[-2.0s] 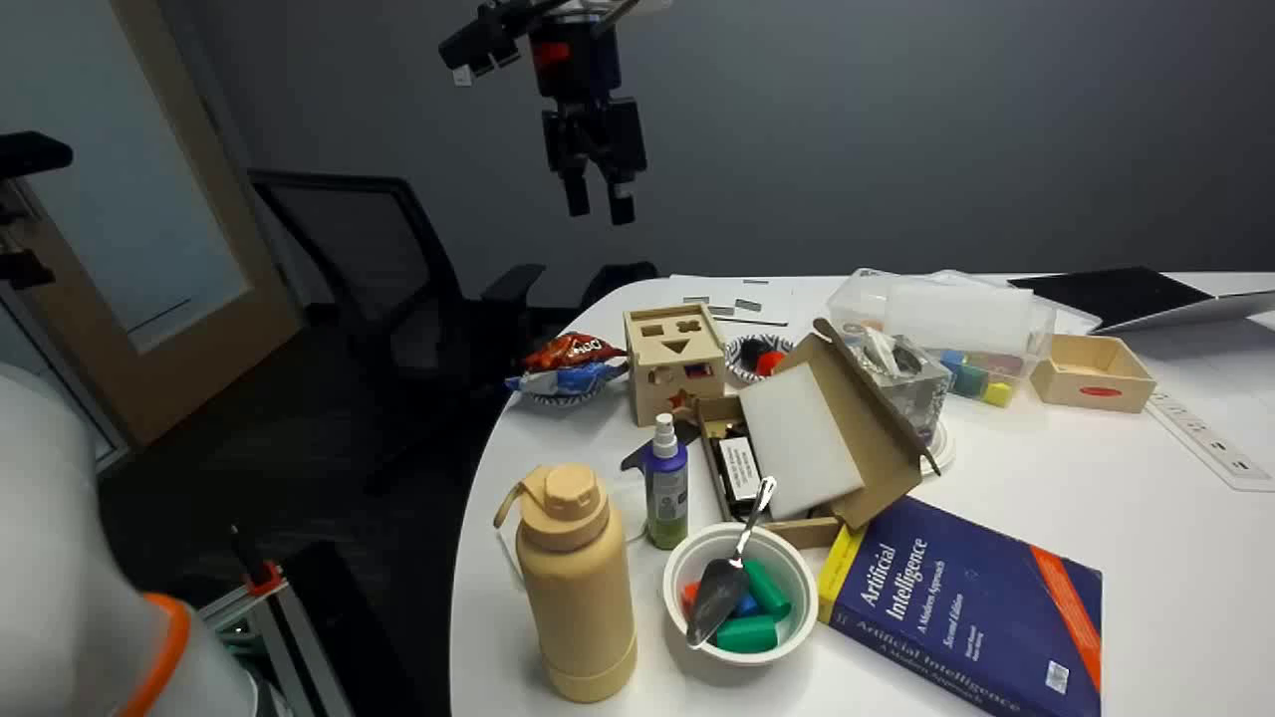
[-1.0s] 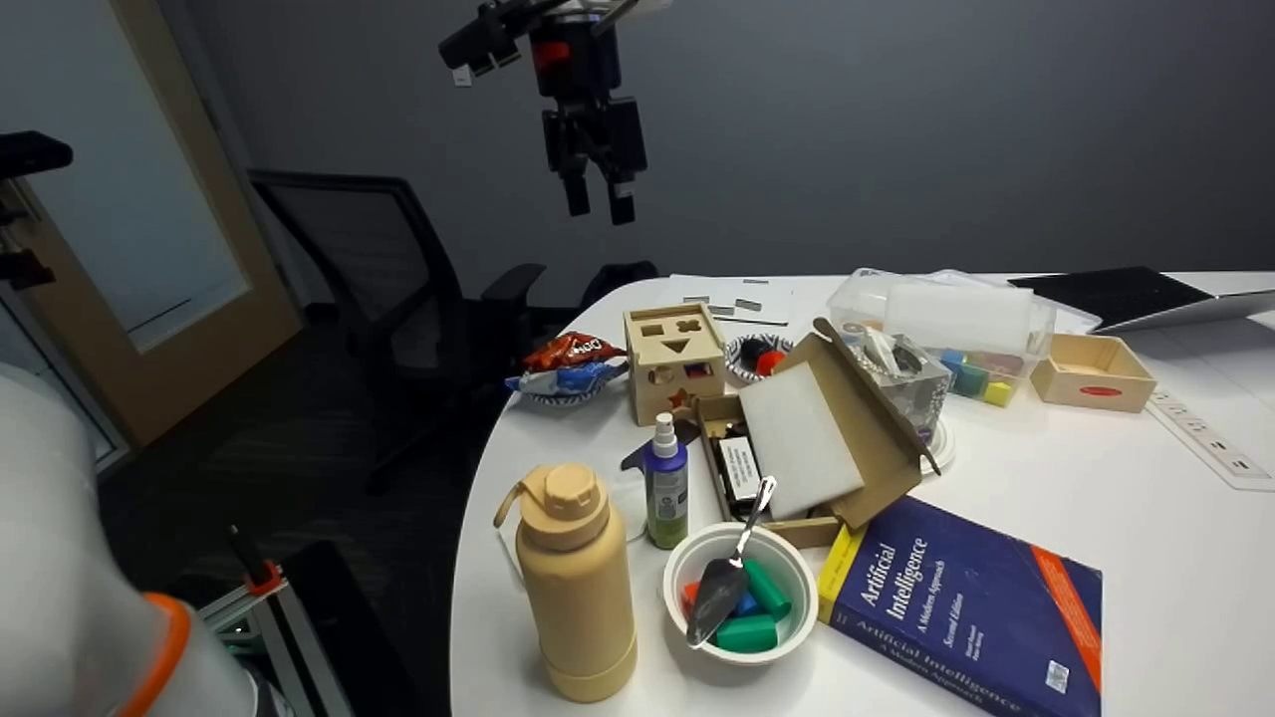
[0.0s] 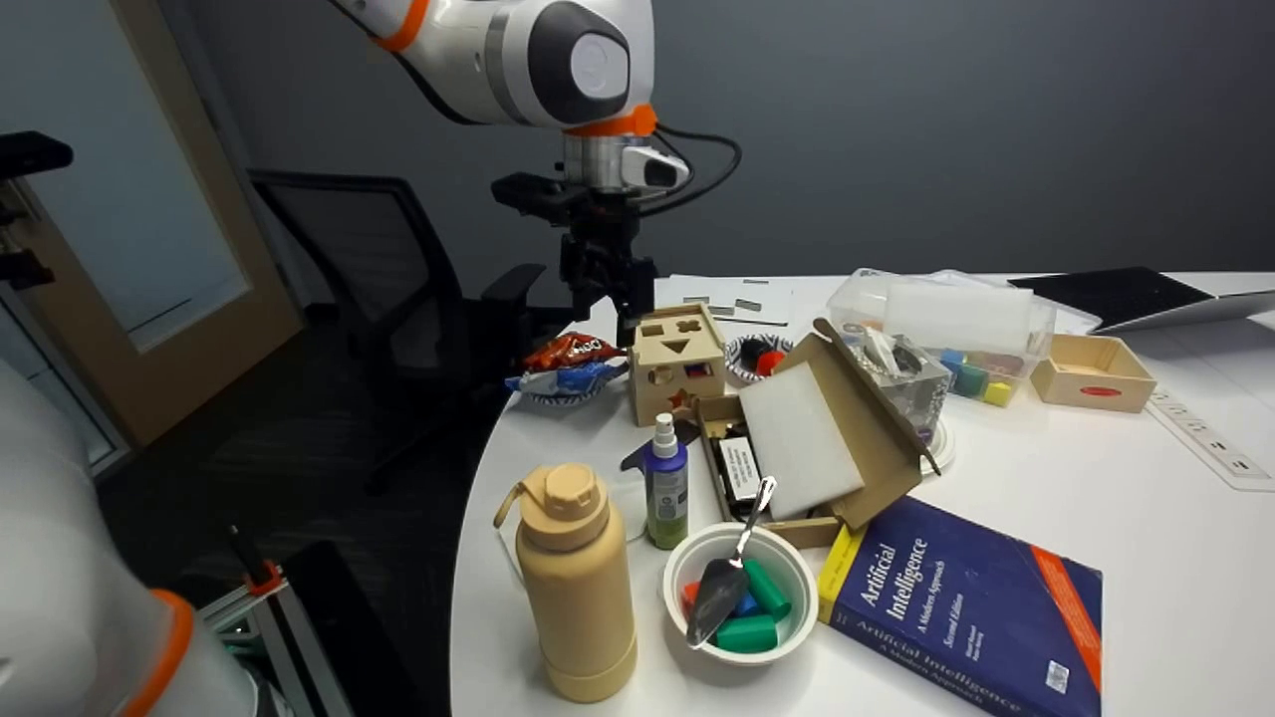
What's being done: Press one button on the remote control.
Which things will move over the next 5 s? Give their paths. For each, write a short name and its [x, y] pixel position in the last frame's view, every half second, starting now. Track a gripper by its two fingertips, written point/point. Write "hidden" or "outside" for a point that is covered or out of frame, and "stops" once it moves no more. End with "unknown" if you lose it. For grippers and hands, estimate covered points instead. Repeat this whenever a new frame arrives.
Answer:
gripper: [626, 345]/[584, 322] [640, 385]/[595, 355] [656, 404]/[611, 374] [670, 415]/[634, 391] [664, 427]/[654, 420] [651, 438]/[651, 438] [650, 428]/[649, 427] [661, 426]/[660, 425] [674, 426]/[673, 426] stops

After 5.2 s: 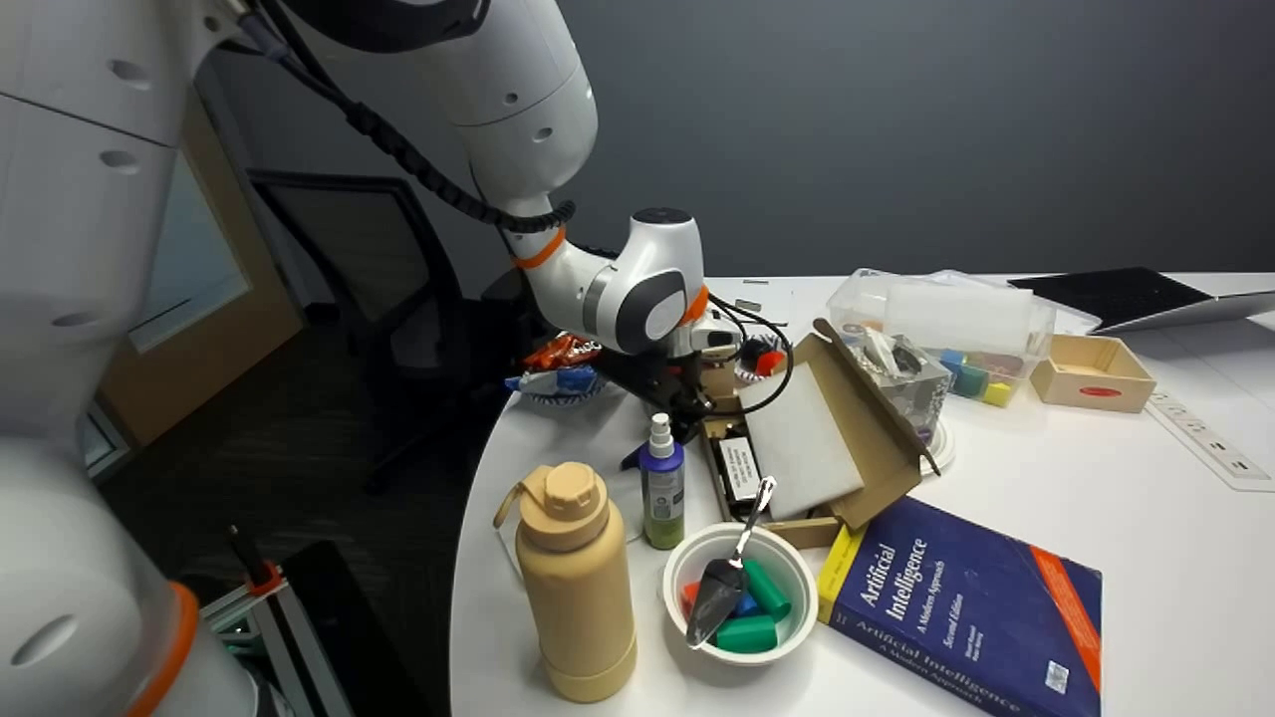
gripper: [681, 432]/[680, 432] [682, 428]/[681, 428] [682, 432]/[682, 432] [675, 438]/[675, 438] [669, 433]/[668, 433] [670, 434]/[670, 433] [667, 438]/[667, 438] [667, 439]/[667, 438] [667, 438]/[666, 438] [658, 436]/[657, 435] [660, 407]/[660, 407]

